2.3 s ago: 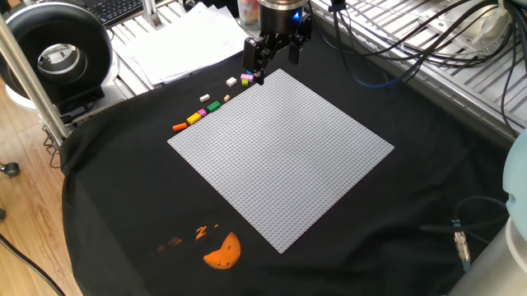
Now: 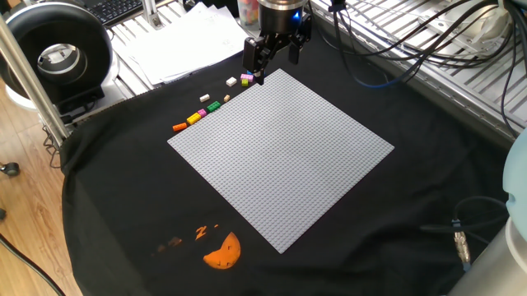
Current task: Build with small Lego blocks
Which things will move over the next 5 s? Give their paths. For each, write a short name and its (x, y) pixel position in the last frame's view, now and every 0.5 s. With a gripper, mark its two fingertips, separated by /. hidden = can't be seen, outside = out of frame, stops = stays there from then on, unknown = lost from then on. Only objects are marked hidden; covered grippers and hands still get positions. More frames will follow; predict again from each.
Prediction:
gripper: (261, 82)/(293, 64) (261, 82)/(293, 64) (261, 82)/(293, 64) (267, 80)/(282, 71) (257, 73)/(272, 60) (264, 68)/(275, 45) (268, 70)/(270, 46) (267, 67)/(266, 42) (263, 61)/(262, 37) (253, 61)/(258, 36) (250, 59)/(254, 31)

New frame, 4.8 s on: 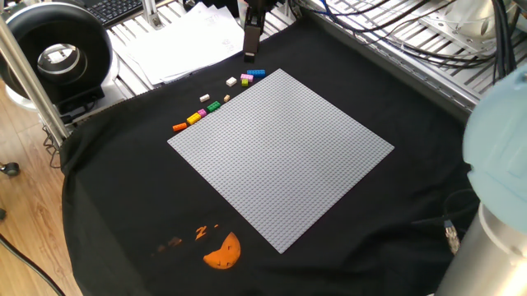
gripper: (249, 61)/(255, 33) (258, 56)/(258, 30) (270, 50)/(264, 27) (275, 47)/(267, 25) (276, 51)/(269, 29) (274, 52)/(267, 28) (277, 51)/(268, 26) (273, 55)/(267, 37) (266, 63)/(263, 47) (259, 69)/(258, 55) (258, 73)/(258, 62)

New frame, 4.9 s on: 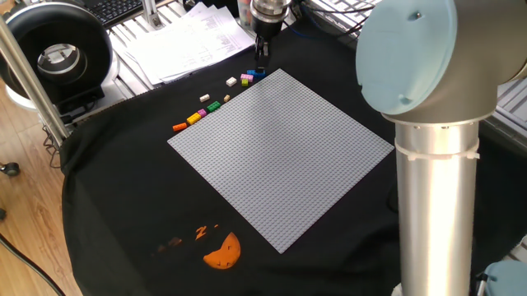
long blue Lego brick: (256, 73) (256, 73) (256, 73) (256, 73) (256, 73) (258, 75) (262, 72) (267, 70) (275, 72) (278, 79) (278, 83)
gripper: (258, 72)/(258, 60) (258, 75)/(258, 63) (257, 75)/(257, 66) (257, 77)/(257, 68) (257, 79)/(257, 72) (259, 78)/(259, 74) (263, 74)/(263, 71) (267, 73)/(268, 70) (273, 73)/(275, 71) (278, 82)/(280, 80) (278, 86)/(280, 84)

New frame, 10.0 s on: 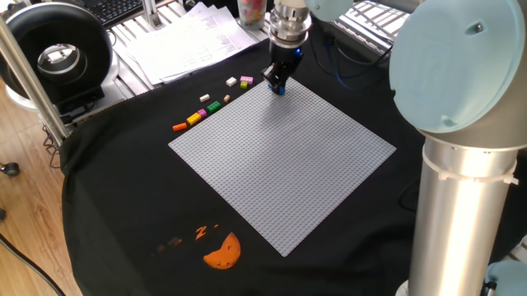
gripper: (270, 94)/(286, 83) (264, 94)/(285, 80) (265, 94)/(281, 83) (272, 91)/(278, 87) (273, 90)/(281, 84) (272, 88)/(279, 83) (272, 89)/(280, 84) (277, 87)/(278, 87) stops

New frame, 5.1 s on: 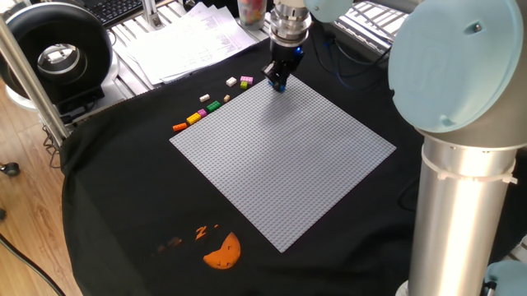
gripper: (280, 87)/(280, 87) (279, 87)/(279, 86) (278, 87)/(278, 87) (276, 89)/(278, 87) (271, 91)/(280, 85) (269, 91)/(280, 84) (267, 91)/(278, 84) (270, 88)/(278, 82) (274, 83)/(276, 81) stops

